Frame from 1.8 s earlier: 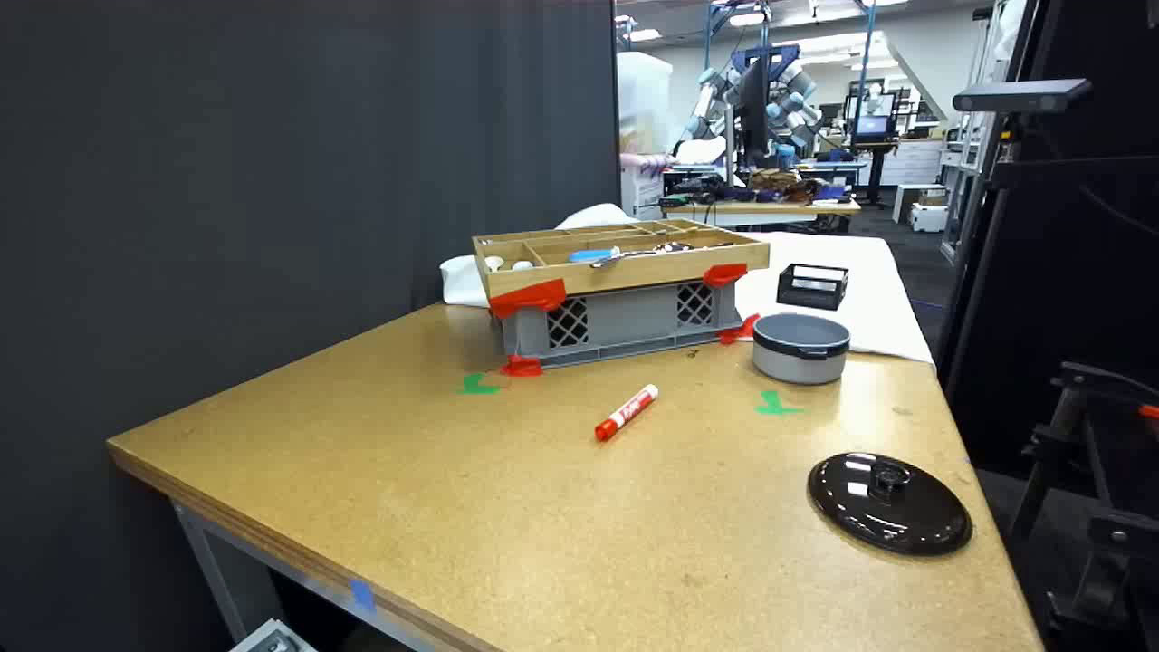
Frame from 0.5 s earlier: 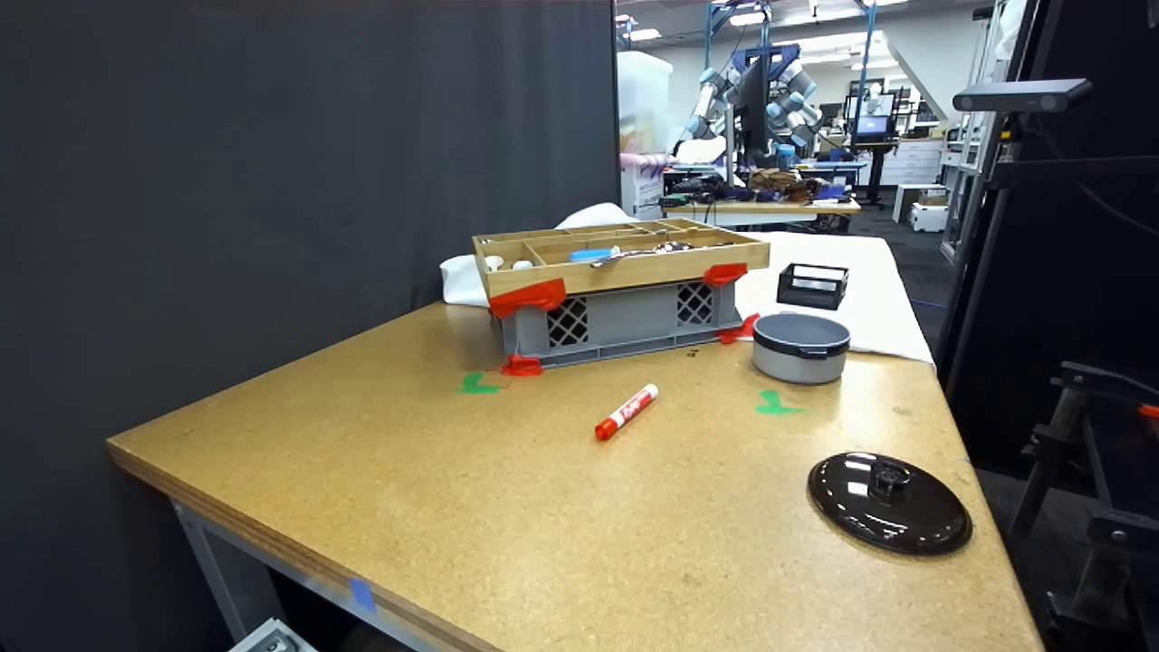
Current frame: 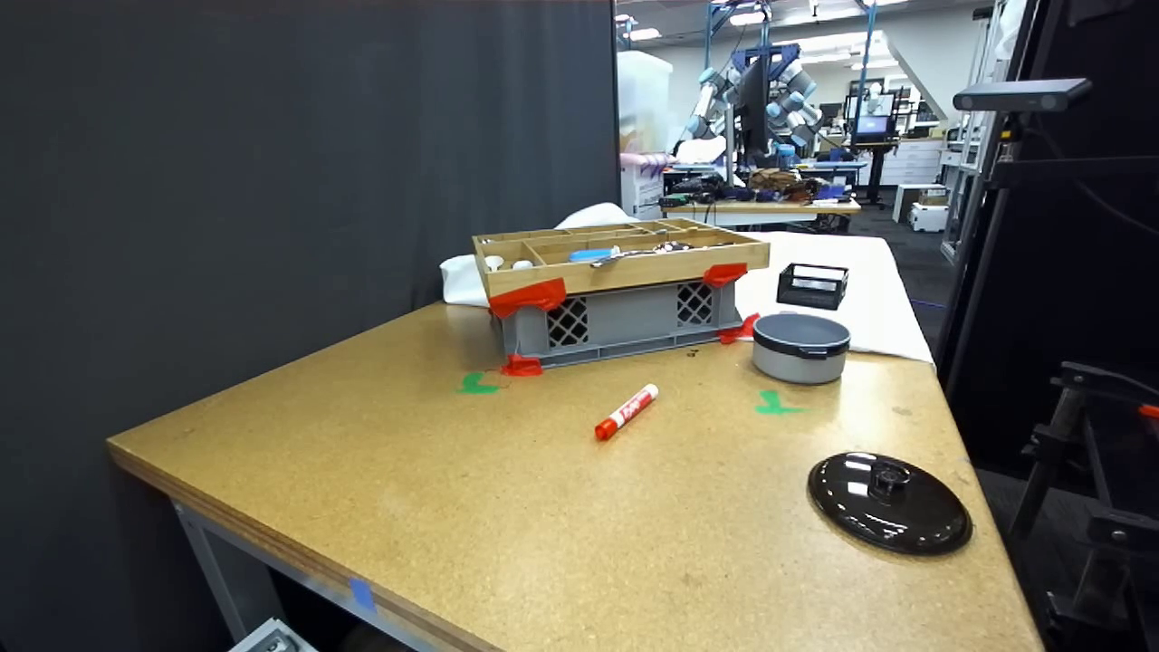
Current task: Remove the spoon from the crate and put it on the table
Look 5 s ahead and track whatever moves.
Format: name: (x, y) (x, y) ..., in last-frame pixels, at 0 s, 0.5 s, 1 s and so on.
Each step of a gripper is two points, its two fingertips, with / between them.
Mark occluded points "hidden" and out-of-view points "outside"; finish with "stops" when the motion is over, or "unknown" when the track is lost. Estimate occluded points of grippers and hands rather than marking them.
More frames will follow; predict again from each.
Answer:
gripper: (1084, 18)/outside (823, 38)/outside (766, 27)/outside (762, 59)/(664, 26) (730, 103)/(652, 89) (708, 143)/(650, 139) (676, 191)/(633, 187) (665, 213)/(625, 203) (665, 205)/(624, 194) (673, 223)/(629, 210) (662, 239)/(622, 224)

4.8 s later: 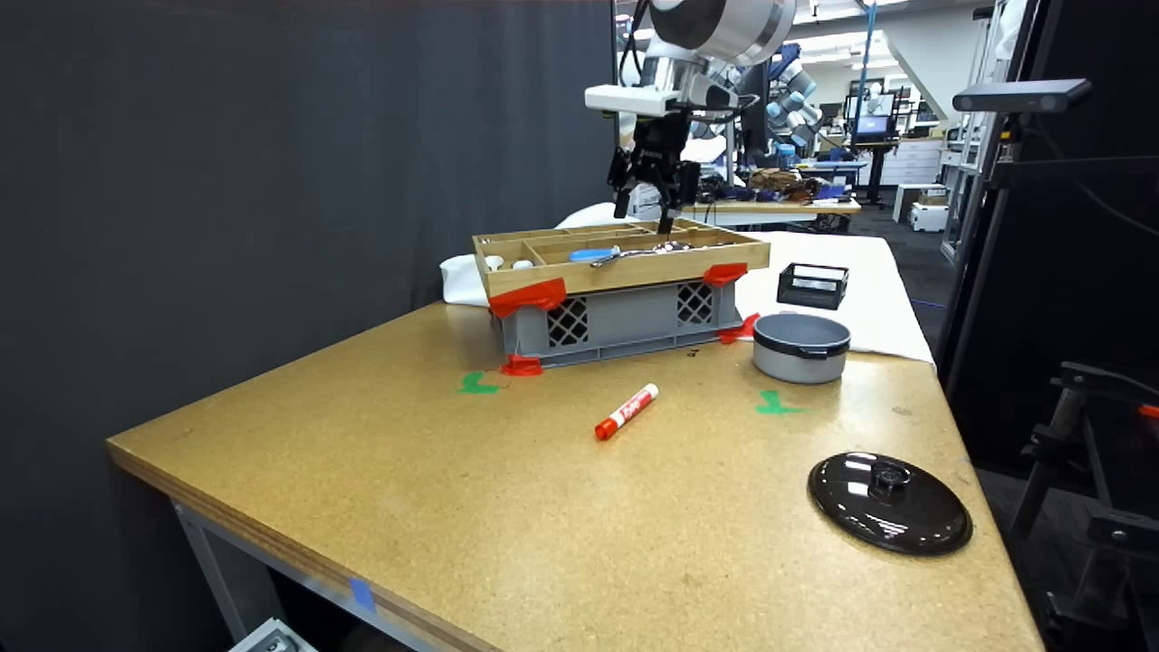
metal slotted spoon: (650, 252) (650, 252) (650, 252) (650, 252) (652, 251) (653, 250) (656, 248) (660, 244) (664, 240) (675, 276) (670, 316)
gripper: (663, 234)/(621, 219) (659, 243)/(633, 232) (663, 247)/(632, 234) (664, 256)/(633, 245) (658, 258)/(641, 252) (653, 257)/(649, 256) (652, 223)/(649, 222) (655, 201)/(652, 200) (670, 239)/(667, 238) (689, 280)/(686, 279) (680, 319)/(677, 317)

